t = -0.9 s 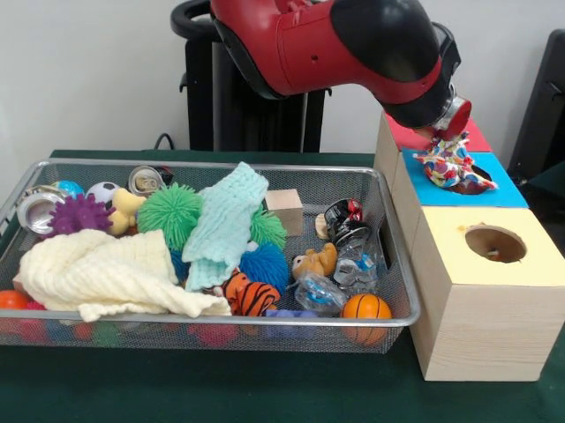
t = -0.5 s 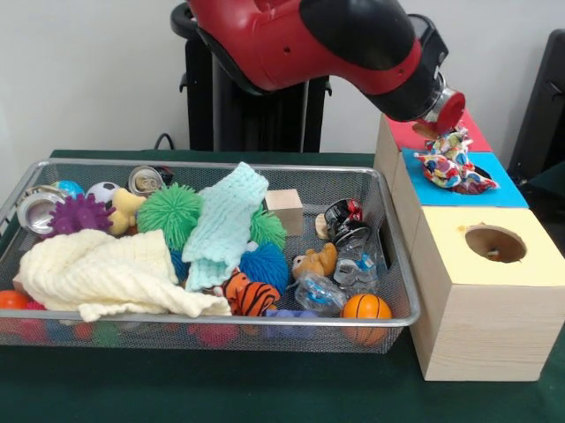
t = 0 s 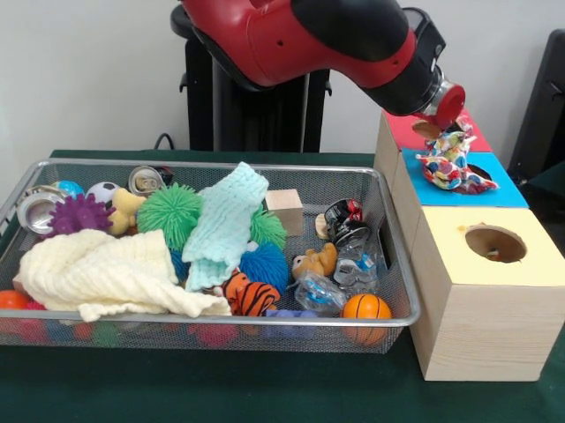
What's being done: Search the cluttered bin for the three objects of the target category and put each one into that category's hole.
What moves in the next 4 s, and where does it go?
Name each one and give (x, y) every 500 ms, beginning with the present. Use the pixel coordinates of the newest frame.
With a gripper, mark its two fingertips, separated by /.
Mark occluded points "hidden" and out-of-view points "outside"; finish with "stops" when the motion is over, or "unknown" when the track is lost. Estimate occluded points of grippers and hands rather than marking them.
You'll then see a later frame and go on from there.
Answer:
multicolored spotted cloth: (453, 161) (456, 152) (463, 144) (488, 133) (514, 97) (553, 5) hidden hidden hidden
gripper: (452, 132)/(452, 132) (469, 120)/(469, 120) (488, 109)/(488, 109) (517, 88)/(517, 88) (534, 25)/(534, 25) outside outside outside outside

